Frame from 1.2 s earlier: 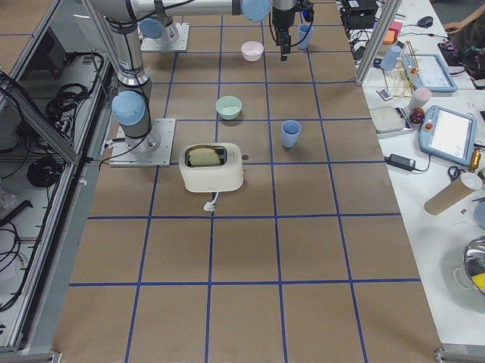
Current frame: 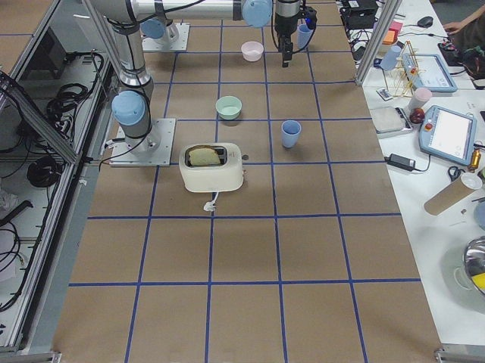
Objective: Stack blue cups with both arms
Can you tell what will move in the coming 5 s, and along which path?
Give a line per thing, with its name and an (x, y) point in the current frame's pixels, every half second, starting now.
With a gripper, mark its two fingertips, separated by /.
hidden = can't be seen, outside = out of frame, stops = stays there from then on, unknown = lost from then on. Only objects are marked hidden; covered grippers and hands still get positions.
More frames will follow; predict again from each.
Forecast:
blue cup: (290, 133) (290, 133) (290, 133) (290, 133) (291, 132) (292, 128) (295, 123) (295, 119) (294, 113) (292, 105) (290, 94)
blue cup: (304, 36) hidden (304, 36) (304, 36) (304, 36) (304, 36) (302, 37) hidden hidden hidden (280, 73)
left gripper: (285, 67)/(285, 61) (292, 98)/(292, 91) (295, 124)/(295, 117) (292, 133)/(291, 127) (289, 138)/(289, 134) (292, 134)/(292, 130) (296, 128)/(296, 125) (296, 124)/(296, 121) (296, 119)/(296, 116) (293, 110)/(293, 107) (290, 99)/(290, 96)
right gripper: outside outside (302, 22)/(302, 17) (306, 30)/(305, 26) (308, 37)/(307, 33) (307, 37)/(307, 33) (304, 37)/(304, 34) (298, 48)/(298, 45) (289, 63)/(289, 60) (288, 67)/(288, 63) (289, 70)/(289, 65)

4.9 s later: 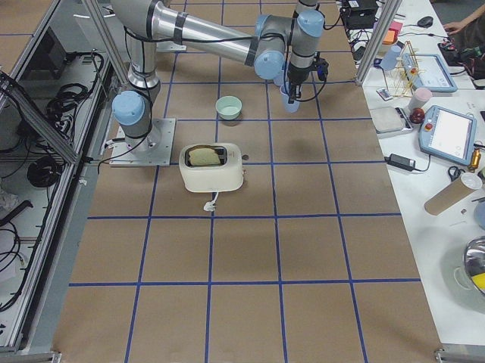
blue cup: (290, 98) (286, 73) (282, 63) (279, 53) (280, 57) (281, 60) (281, 63) stops
left gripper: (291, 103)/(291, 100) (285, 78)/(285, 75) (281, 66)/(281, 63) (277, 56)/(277, 53) (279, 59)/(279, 56) (285, 62)/(285, 57) (290, 64)/(290, 58) (288, 64)/(288, 58) (271, 62)/(271, 56) stops

